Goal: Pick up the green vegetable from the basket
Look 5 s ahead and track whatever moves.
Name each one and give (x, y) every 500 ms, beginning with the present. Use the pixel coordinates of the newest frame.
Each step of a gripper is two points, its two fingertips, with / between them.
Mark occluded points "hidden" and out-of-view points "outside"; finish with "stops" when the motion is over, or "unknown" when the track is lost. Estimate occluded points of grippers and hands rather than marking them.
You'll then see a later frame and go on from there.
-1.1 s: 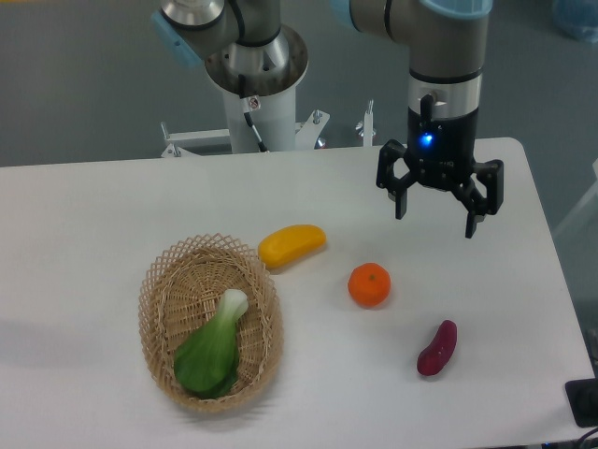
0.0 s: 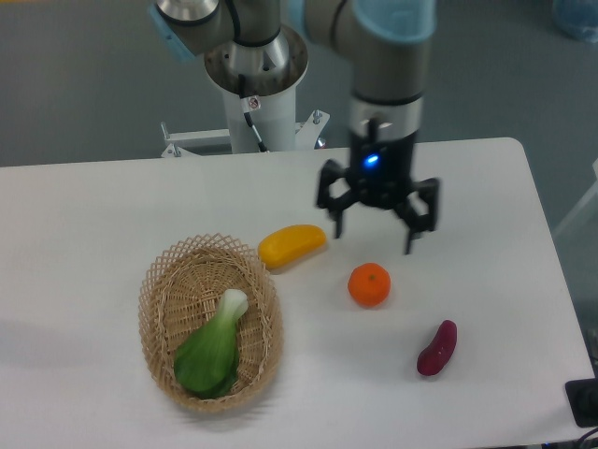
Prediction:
green bok choy: (211, 348) (211, 348) (211, 348) (211, 348) (211, 348) (211, 350) (225, 354) (279, 353) (361, 338) (413, 301) (424, 269)
gripper: (412, 248)/(347, 234) (290, 273)/(237, 253) (251, 303)/(203, 283) (250, 315)/(204, 297) (250, 323)/(205, 304) (243, 320)/(220, 312) (244, 320)/(230, 316) (303, 326)/(286, 324) (388, 297)/(370, 293) (440, 261)/(422, 257) (454, 234)/(437, 228)

